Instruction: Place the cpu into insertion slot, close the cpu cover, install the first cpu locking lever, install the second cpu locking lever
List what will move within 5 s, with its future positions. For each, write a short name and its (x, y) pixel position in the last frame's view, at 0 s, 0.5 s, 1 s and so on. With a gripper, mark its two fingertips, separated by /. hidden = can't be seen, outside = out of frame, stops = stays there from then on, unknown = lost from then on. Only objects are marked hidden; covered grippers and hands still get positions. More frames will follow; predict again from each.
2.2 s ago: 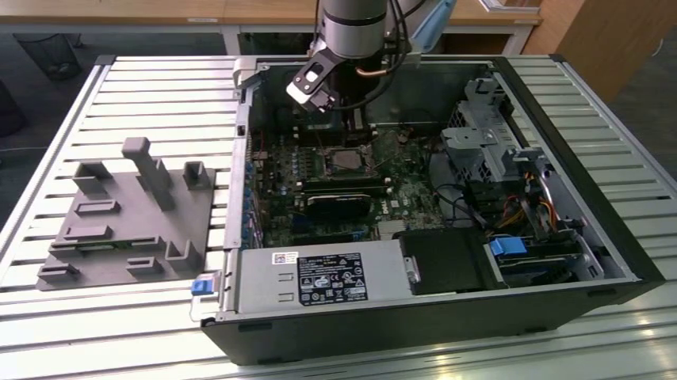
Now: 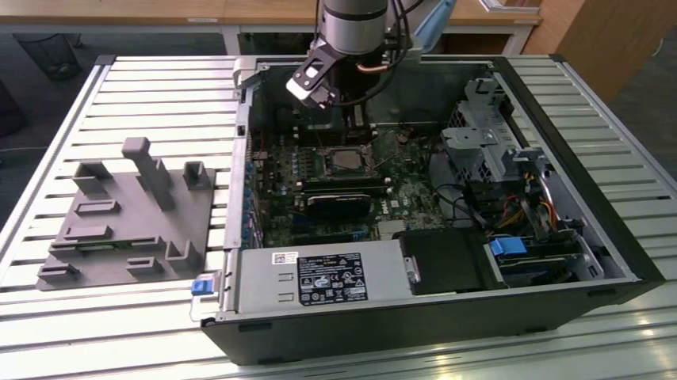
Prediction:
gripper: (351, 153)/(351, 152) (351, 152)/(351, 152) (351, 151)/(351, 151) (351, 151)/(351, 151) (351, 149)/(351, 149) (352, 145)/(352, 145) (352, 142)/(352, 142) (354, 142)/(354, 141) (356, 142)/(356, 142) (359, 142)/(359, 141) (362, 142)/(362, 141)

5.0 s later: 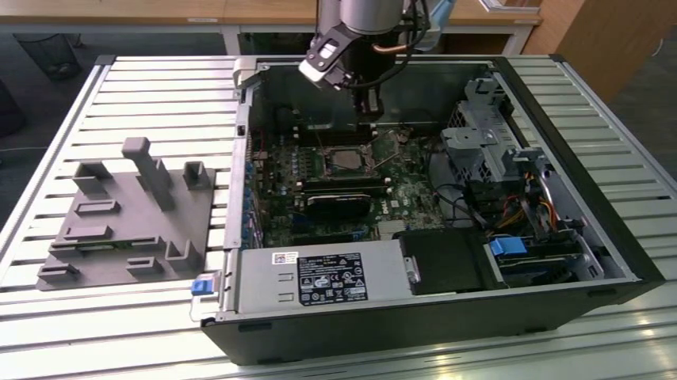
gripper: (362, 142)/(362, 141) (364, 141)/(364, 141) (367, 141)/(367, 141) (373, 141)/(373, 141) (381, 142)/(381, 141) (386, 142)/(386, 142) (388, 144)/(388, 144) (396, 144)/(396, 144) (401, 144)/(401, 144) stops

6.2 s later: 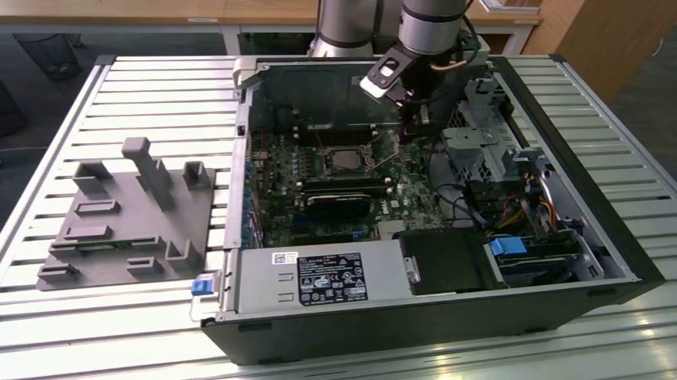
metal CPU socket cover: (382, 149) (381, 148) (380, 147) (379, 146) (378, 145) (377, 145) (375, 144) (373, 143) (370, 142) (368, 141) (354, 153)
gripper: (404, 149)/(404, 149) (400, 149)/(400, 149) (400, 149)/(399, 149) (398, 149)/(398, 149) (397, 149)/(397, 149) (393, 150)/(393, 149) (389, 150)/(388, 150) (385, 150)/(385, 150) (381, 150)/(381, 150) (377, 151)/(377, 150) (372, 151)/(372, 151)

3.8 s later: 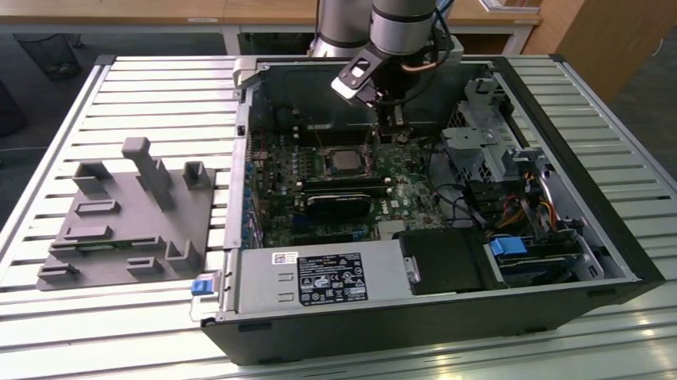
metal CPU socket cover: (371, 142) (369, 142) (360, 148) (346, 159) stops
gripper: (383, 150)/(383, 150) (379, 151)/(378, 150) (374, 151)/(374, 151) (368, 151)/(368, 151) (366, 151)/(366, 151) stops

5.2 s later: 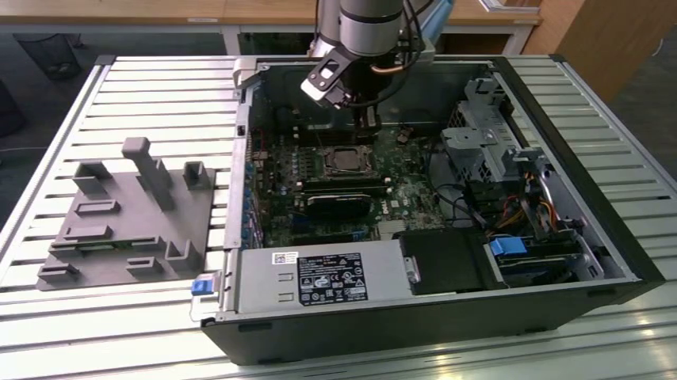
gripper: (360, 152)/(360, 152) (359, 152)/(359, 152) (358, 152)/(358, 152) (358, 152)/(358, 152) (357, 153)/(357, 152) (355, 153)/(355, 152) (354, 153)/(354, 152) (355, 151)/(355, 151) (355, 145)/(355, 144) (356, 139)/(356, 138) (356, 138)/(356, 138)

